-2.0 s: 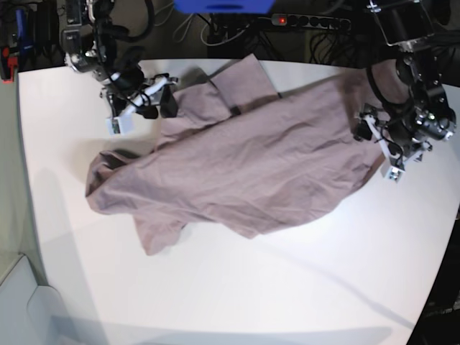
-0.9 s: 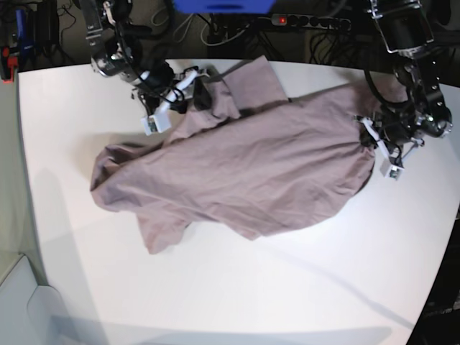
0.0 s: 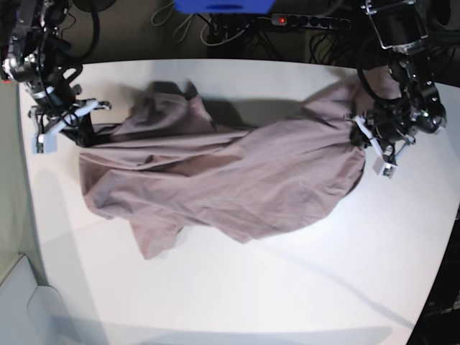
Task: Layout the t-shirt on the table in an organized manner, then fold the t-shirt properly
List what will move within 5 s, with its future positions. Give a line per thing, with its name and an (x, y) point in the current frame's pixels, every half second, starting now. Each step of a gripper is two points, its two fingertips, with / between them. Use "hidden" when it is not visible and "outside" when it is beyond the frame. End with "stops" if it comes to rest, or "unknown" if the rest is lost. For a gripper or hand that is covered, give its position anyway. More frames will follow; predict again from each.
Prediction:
mauve t-shirt: (230, 165) (223, 157) (220, 154) (222, 152) (224, 150) (224, 150) (224, 150) (226, 150) (233, 151) (226, 149) (224, 146)
robot's left gripper: (357, 138)/(354, 137) (355, 142)/(352, 141) (354, 154)/(350, 152) (369, 150)/(346, 141) (397, 174)/(373, 171) (353, 229)/(331, 222) (310, 236)/(290, 231) (291, 222)/(284, 219) (313, 227)/(312, 226) (251, 213)/(251, 212) (281, 165)/(280, 165)
robot's right gripper: (90, 146)/(89, 146) (119, 90)/(119, 91) (116, 77)/(115, 78) (119, 74)/(101, 82) (87, 131)/(67, 136) (142, 127)/(124, 132) (141, 124)/(124, 129) (141, 123)/(124, 128) (142, 123)/(124, 128) (142, 124)/(125, 129) (142, 129)/(124, 134)

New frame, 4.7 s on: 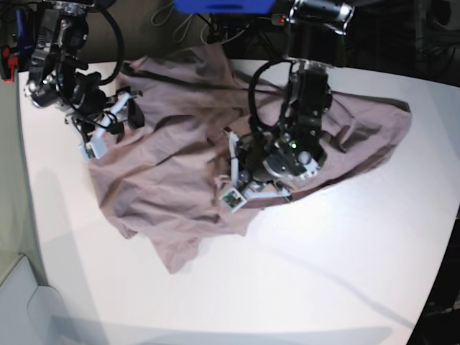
mauve t-shirt: (220, 147) (227, 144) (234, 141) (238, 139) (237, 139) (259, 133) (257, 128) (254, 127) (254, 127) (248, 129) (233, 134)
robot's left gripper: (236, 172)/(236, 172) (332, 166)/(332, 165) (352, 166)/(351, 165) (396, 159)/(354, 138) (387, 125)/(348, 107) (422, 104)/(383, 96) (426, 97)/(385, 87) (426, 115)/(383, 105) (416, 97)/(376, 89) (417, 94)/(378, 88) (417, 93)/(378, 87)
robot's right gripper: (142, 125)/(125, 130) (141, 134)/(124, 139) (145, 133)/(128, 138) (145, 133)/(127, 138) (151, 133)/(134, 138) (145, 143)/(126, 149) (166, 190)/(147, 197) (161, 226)/(144, 230) (188, 227)/(172, 232) (191, 227)/(176, 231) (185, 218)/(184, 219)

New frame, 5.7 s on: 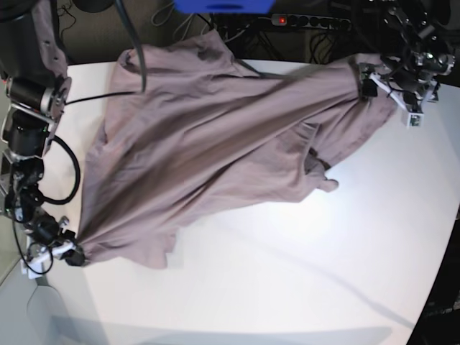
mauve t-shirt: (212, 141) (209, 139) (210, 140) (211, 139) (211, 139) (211, 139) (211, 139) (211, 139) (232, 136) (239, 135) (239, 135)
robot's left gripper: (403, 101)/(364, 98) (398, 103)/(358, 100) (415, 122)/(372, 117) (403, 147)/(362, 140) (363, 165)/(324, 152) (357, 144)/(318, 131) (336, 154)/(324, 150) (331, 155)/(329, 155) (379, 124)/(377, 124) (390, 127)/(387, 126) (399, 130)/(385, 129)
robot's right gripper: (81, 264)/(80, 264) (78, 253)/(77, 252) (87, 248)/(73, 242) (121, 209)/(103, 209) (141, 169)/(124, 169) (134, 172)/(117, 172) (131, 172)/(113, 173) (132, 173)/(114, 173) (132, 173)/(114, 173) (139, 166)/(122, 167) (142, 166)/(124, 167)

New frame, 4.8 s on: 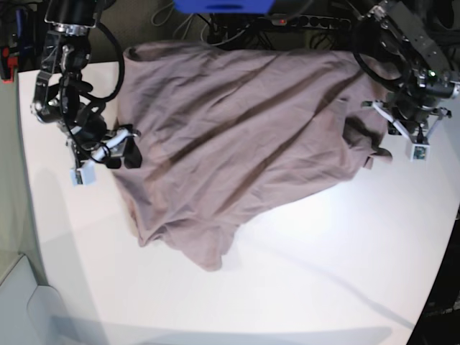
mauve t-shirt: (239, 135) (239, 135) (239, 135) (239, 135) (239, 135) (241, 136) (245, 138) stops
robot's left gripper: (392, 130)/(390, 130) (425, 142)/(404, 144) (425, 171)/(404, 174) (400, 168)/(370, 171) (379, 149)/(364, 150) (373, 166)/(372, 166) (392, 232)/(391, 232) (420, 205)/(419, 205) (415, 193)/(414, 193) (411, 174)/(410, 175) (405, 173)/(404, 173)
robot's right gripper: (139, 166)/(122, 167) (170, 158)/(152, 162) (185, 161)/(168, 166) (184, 166)/(166, 170) (183, 167)/(166, 172) (184, 165)/(166, 170) (182, 166)/(164, 170) (156, 183)/(138, 186) (144, 236)/(128, 235) (150, 251)/(134, 251) (153, 241)/(136, 242)

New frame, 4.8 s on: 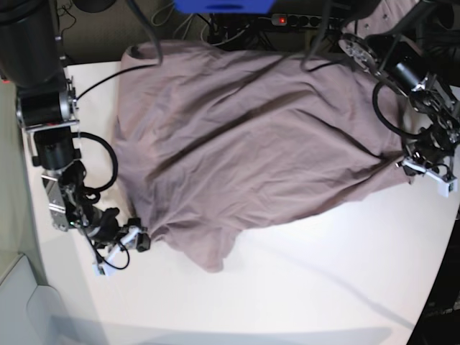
mauve t-shirt: (247, 142) (247, 142) (227, 143) (225, 148) (223, 153) (222, 154) stops
robot's left gripper: (407, 173)/(406, 173) (405, 173)/(404, 173) (408, 201)/(407, 201) (386, 242)/(385, 243) (389, 249)/(388, 249) (395, 236)/(374, 251) (412, 214)/(387, 227) (367, 167)/(367, 167) (328, 172)/(328, 172) (317, 183)/(317, 183) (324, 229)/(324, 229)
robot's right gripper: (149, 248)/(132, 247) (155, 230)/(141, 231) (110, 247)/(109, 246) (104, 250)/(103, 250) (98, 254)/(97, 254) (102, 255)/(95, 252) (99, 255)/(83, 250) (131, 231)/(125, 232) (147, 190)/(146, 190) (139, 188)/(138, 188) (120, 208)/(120, 208)

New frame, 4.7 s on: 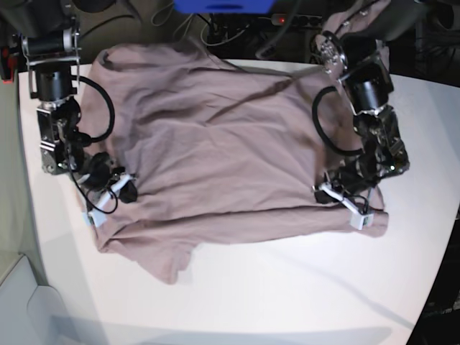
mauve t-shirt: (224, 155) (221, 158) (218, 160) (216, 161) (215, 165) (214, 170) stops
robot's left gripper: (319, 199)/(319, 199) (336, 251)/(336, 251) (350, 154)/(328, 151) (341, 117)/(330, 116) (339, 177)/(329, 177) (354, 210)/(344, 211) (369, 152)/(352, 149) (419, 87)/(394, 86) (420, 83)/(395, 82) (400, 95)/(374, 91) (381, 100)/(380, 100)
robot's right gripper: (134, 197)/(134, 197) (115, 228)/(114, 228) (150, 172)/(150, 172) (159, 159)/(159, 159) (150, 137)/(150, 138) (147, 131)/(146, 132) (149, 134)/(149, 135) (153, 141)/(153, 141) (147, 146)/(147, 146) stops

